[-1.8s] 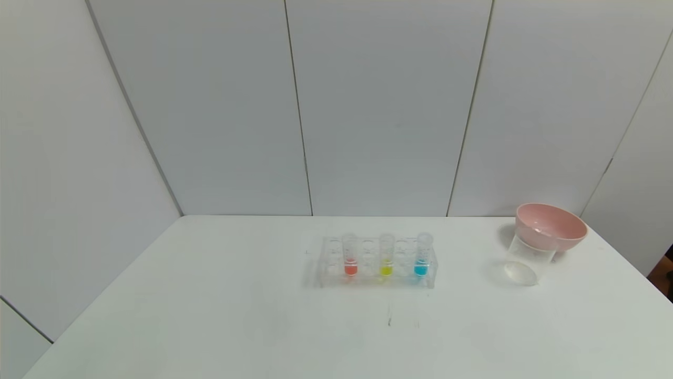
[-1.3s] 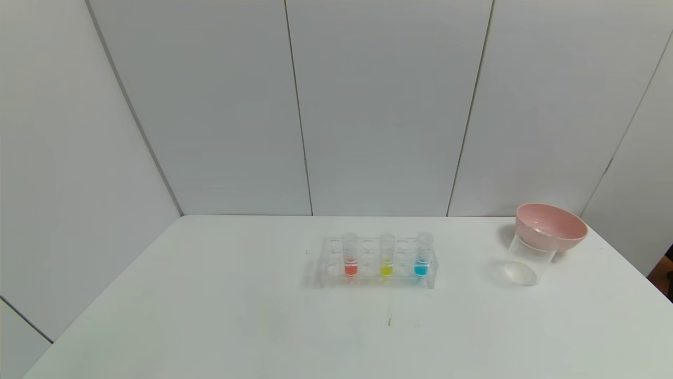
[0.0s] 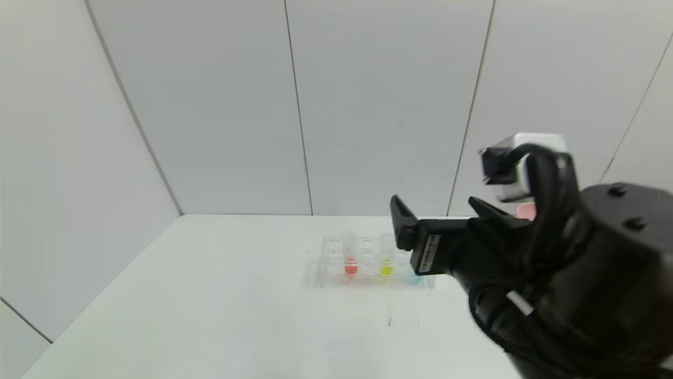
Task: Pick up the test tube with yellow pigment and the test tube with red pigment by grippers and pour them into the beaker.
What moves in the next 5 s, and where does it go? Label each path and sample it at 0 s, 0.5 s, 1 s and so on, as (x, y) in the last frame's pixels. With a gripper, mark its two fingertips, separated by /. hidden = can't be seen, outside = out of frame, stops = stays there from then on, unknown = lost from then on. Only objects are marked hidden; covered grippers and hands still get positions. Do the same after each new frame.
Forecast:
test tube with red pigment: (350, 258) (350, 258) hidden hidden hidden hidden hidden hidden hidden (471, 161) (571, 171)
robot's right gripper: (405, 197)/(478, 197) (343, 256)/(407, 250) (327, 248)/(381, 246) (333, 246)/(380, 245) (337, 246)/(374, 247) (348, 247)/(360, 247) (348, 243)/(361, 243) (345, 224)/(358, 224) (355, 178)/(369, 179) (471, 148)/(487, 148) (588, 157)/(603, 157)

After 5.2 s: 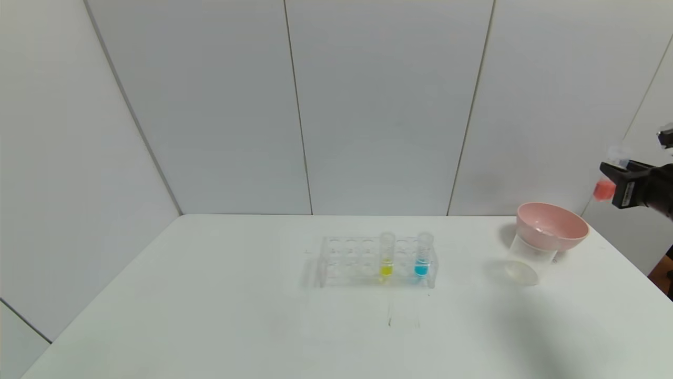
test tube with red pigment: (611, 175) (597, 191) (585, 189) (576, 187) (575, 190) (570, 197) stops
robot's right gripper: (604, 170)/(618, 167) (589, 192)/(600, 184) (571, 196)/(580, 186) (570, 194)/(578, 183) (570, 192)/(578, 181) (563, 205)/(571, 194) (563, 205)/(570, 194) (561, 205)/(568, 194) stops

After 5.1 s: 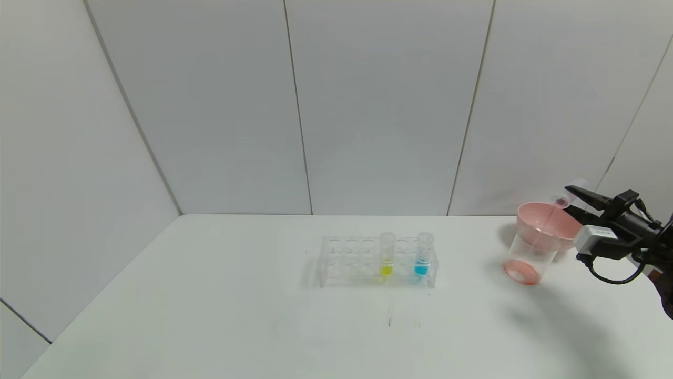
test tube with red pigment: (569, 195) (569, 194) (572, 187) (572, 174) (577, 173) (565, 204) (545, 228) (545, 228) (545, 228) hidden (545, 228)
robot's right gripper: (560, 201)/(565, 191) (560, 200)/(566, 190) (562, 195)/(568, 185) (565, 184)/(574, 174) (571, 164)/(583, 159) (563, 197)/(574, 195) (550, 206)/(575, 203) (560, 185)/(597, 181) (522, 168)/(563, 167) (445, 239)/(494, 227) (390, 287)/(443, 273)

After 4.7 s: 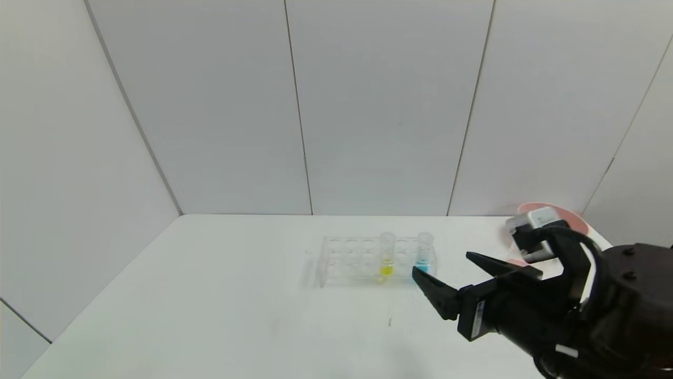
test tube with yellow pigment: (387, 257) (387, 257) (387, 257) (387, 257) (387, 257) (387, 257) (387, 255) (387, 244) (390, 227) (418, 193) (511, 182)
robot's right gripper: (417, 273)/(469, 258) (373, 287)/(426, 276) (368, 277)/(416, 271) (369, 259)/(414, 257) (366, 261)/(405, 259) (381, 259)/(396, 258) (381, 255)/(396, 254) (382, 244)/(396, 243) (385, 227)/(399, 227) (411, 188)/(427, 188) (507, 184)/(522, 184)

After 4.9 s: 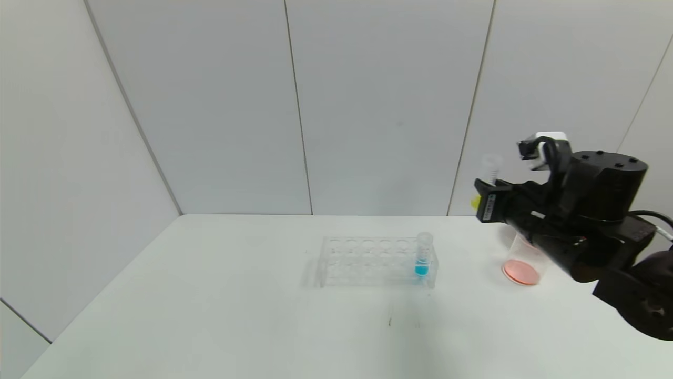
test tube with yellow pigment: (485, 183) (581, 180) (586, 185) (584, 191) (582, 194) (578, 193) (575, 192) stops
robot's right gripper: (482, 184)/(498, 184) (575, 184)/(590, 181) (614, 179)/(630, 170) (589, 202)/(602, 192) (576, 201)/(587, 190) (573, 198)/(584, 186) (571, 199)/(581, 188) (573, 200)/(582, 188) (570, 203)/(578, 191) stops

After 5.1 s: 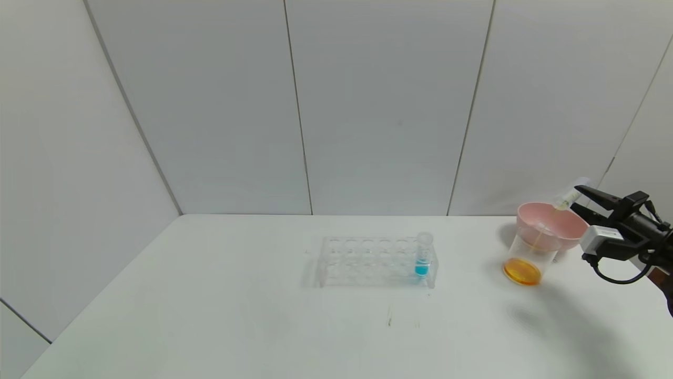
test tube with yellow pigment: (571, 195) (571, 195) (570, 196) (567, 174) (568, 171) (563, 188) (566, 203) (558, 230) stops
robot's right gripper: (569, 202)/(576, 190) (569, 201)/(576, 190) (569, 204)/(576, 192) (560, 182)/(572, 173) (563, 173)/(576, 170) (557, 190)/(569, 189) (561, 204)/(573, 204) (555, 209)/(584, 207) (576, 173)/(618, 168) outside outside

